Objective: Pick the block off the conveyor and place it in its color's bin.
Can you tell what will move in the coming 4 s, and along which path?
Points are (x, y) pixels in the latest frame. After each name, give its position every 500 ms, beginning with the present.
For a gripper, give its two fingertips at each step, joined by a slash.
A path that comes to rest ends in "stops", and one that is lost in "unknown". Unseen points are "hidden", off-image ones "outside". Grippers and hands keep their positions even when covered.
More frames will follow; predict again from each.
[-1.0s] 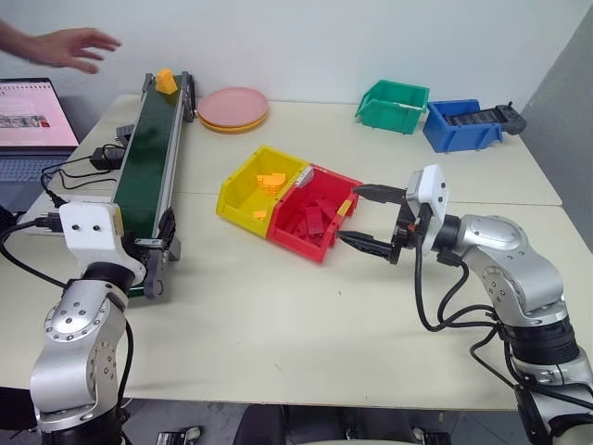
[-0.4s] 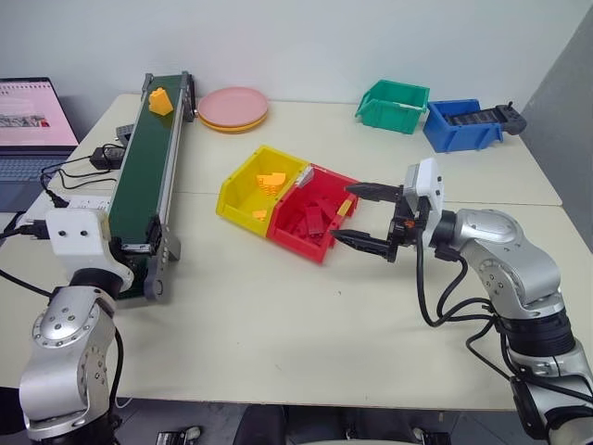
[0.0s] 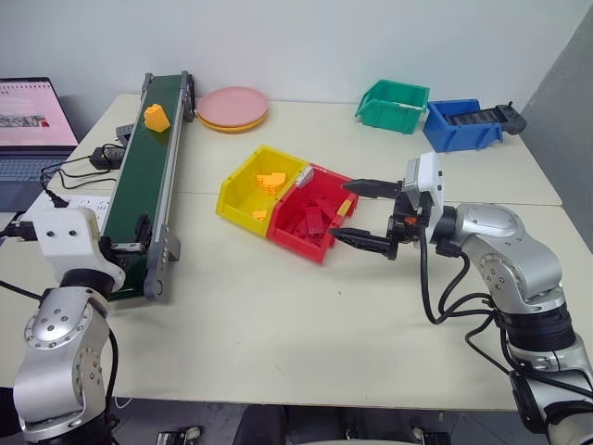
yellow-orange block: (157, 118) (148, 142) (142, 172) (134, 207) (138, 226) (177, 196) (215, 167) (247, 195) (255, 197)
left gripper: (95, 217)/(146, 214) (98, 213)/(146, 211) (98, 210)/(145, 209) (107, 214)/(149, 210) (129, 211)/(162, 211) (179, 181)/(204, 185) (229, 150)/(246, 159) (248, 149)/(273, 162) (241, 133)/(277, 160)
right gripper: (341, 185)/(329, 232) (335, 197)/(326, 247) (333, 200)/(325, 251) (332, 202)/(325, 254) (336, 201)/(328, 253) (353, 188)/(341, 240) (371, 176)/(355, 226) (379, 178)/(359, 227) (383, 183)/(363, 233)

